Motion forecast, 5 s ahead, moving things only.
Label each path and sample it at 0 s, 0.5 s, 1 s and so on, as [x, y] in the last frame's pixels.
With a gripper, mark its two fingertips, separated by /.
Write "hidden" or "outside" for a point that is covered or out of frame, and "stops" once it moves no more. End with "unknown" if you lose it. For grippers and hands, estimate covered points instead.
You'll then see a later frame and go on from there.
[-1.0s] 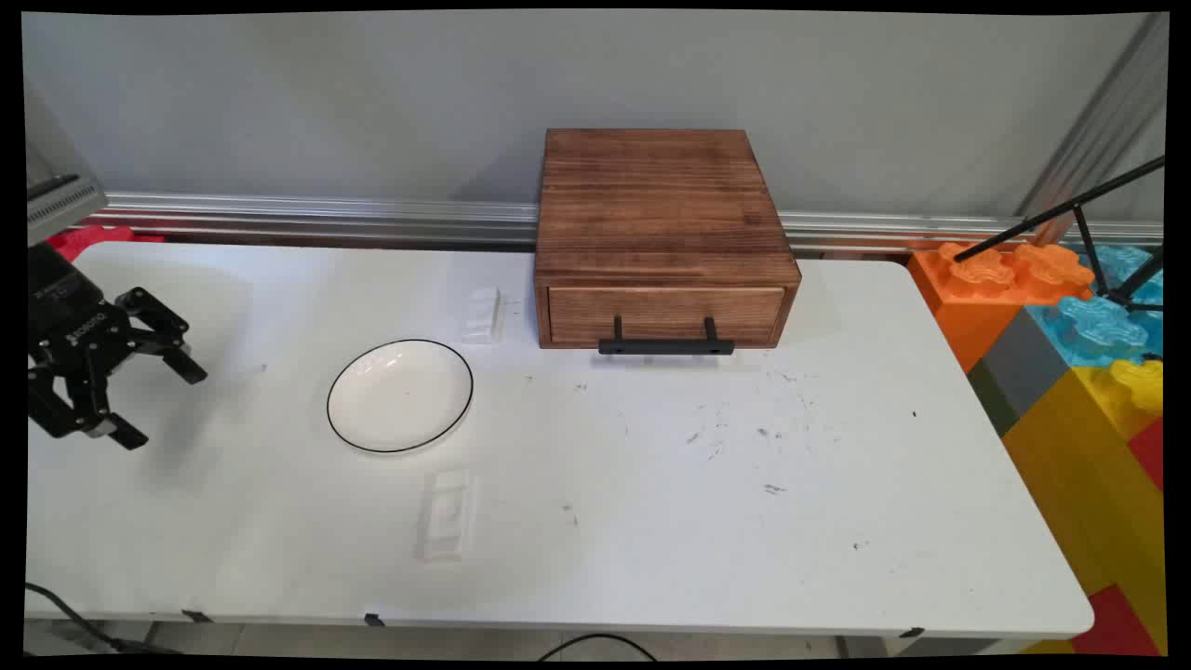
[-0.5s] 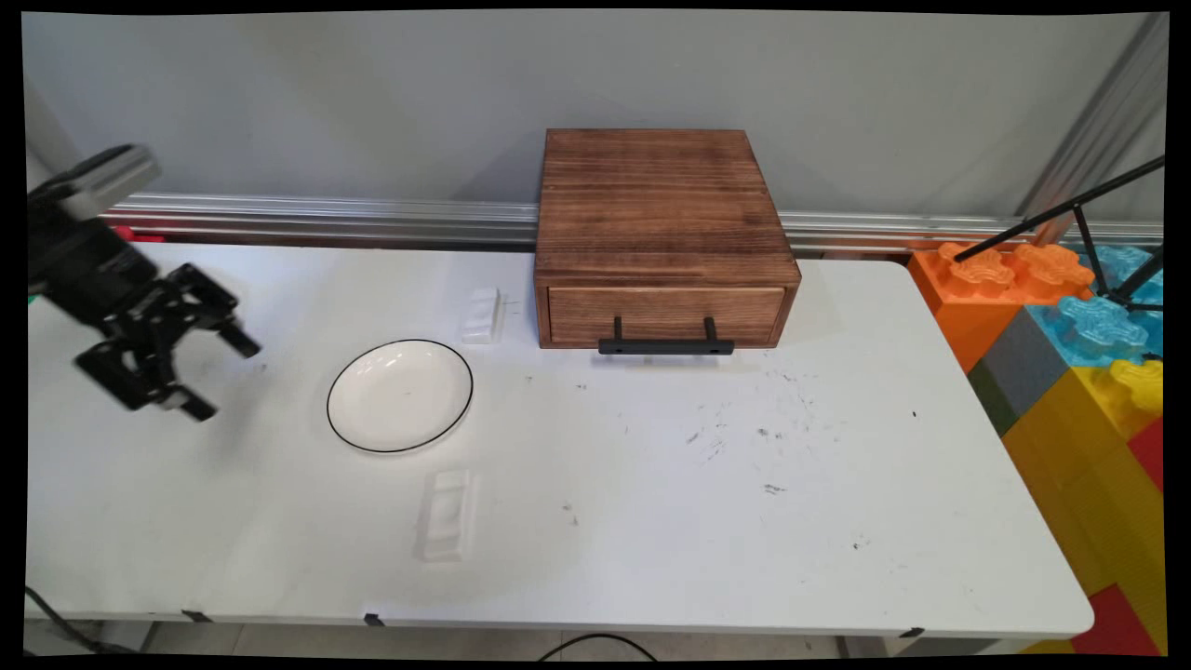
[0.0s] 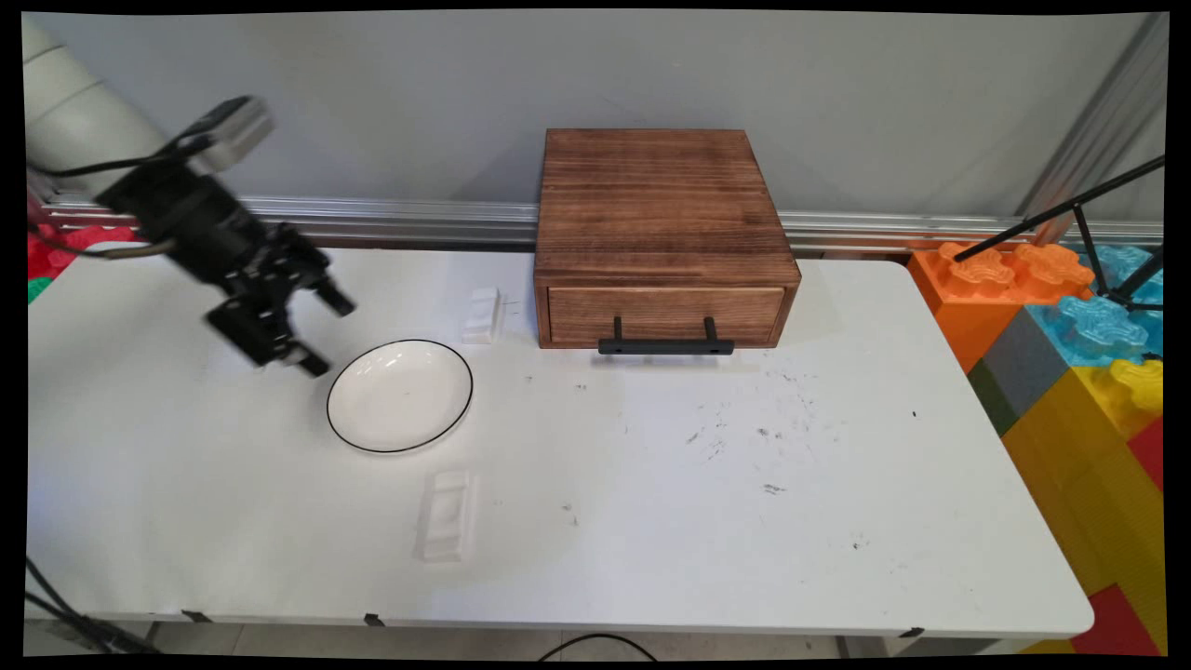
black robot gripper: [322, 369]/[348, 309] [465, 347]/[472, 286] [573, 349]/[567, 286] [627, 363]/[618, 300] [646, 378]/[638, 315] [651, 389]/[644, 326] [655, 396]/[647, 333] [658, 400]/[650, 338] [662, 407]/[653, 345] [666, 420]/[656, 357] [669, 452]/[659, 386]

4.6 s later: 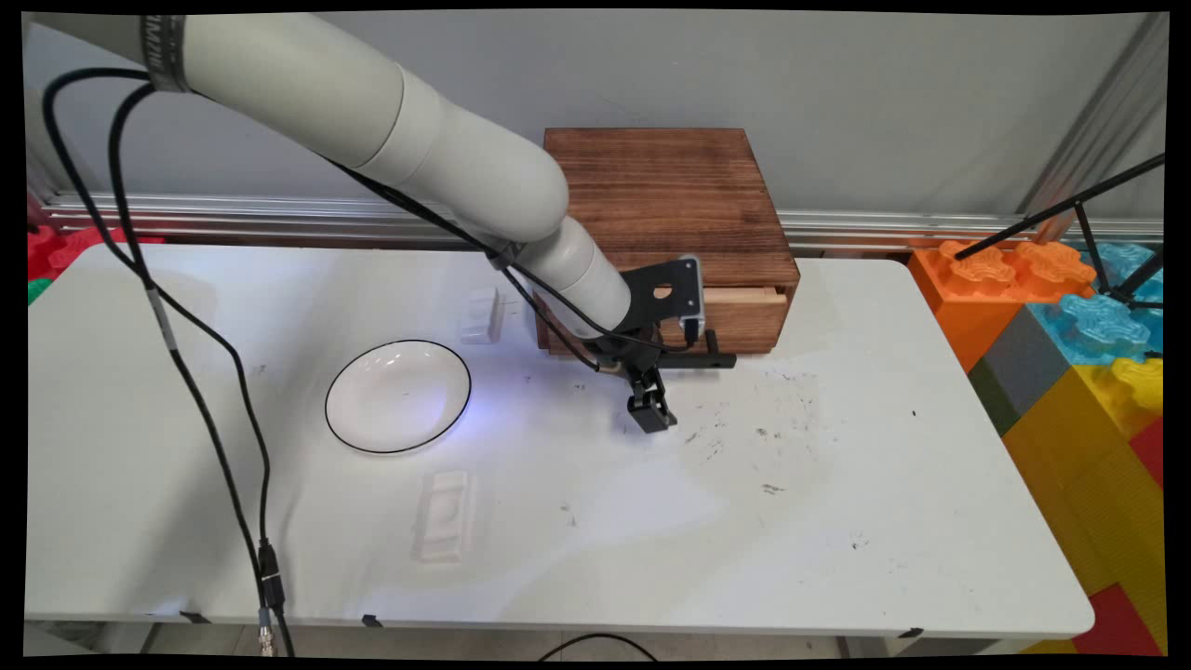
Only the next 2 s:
wooden drawer with black handle: [666, 322] [670, 337] [674, 353] [680, 372] [685, 387]
black robot gripper: [666, 423]/[657, 359] [669, 459]/[659, 392] [672, 498]/[661, 427] [677, 548]/[665, 471] [681, 584]/[668, 504]

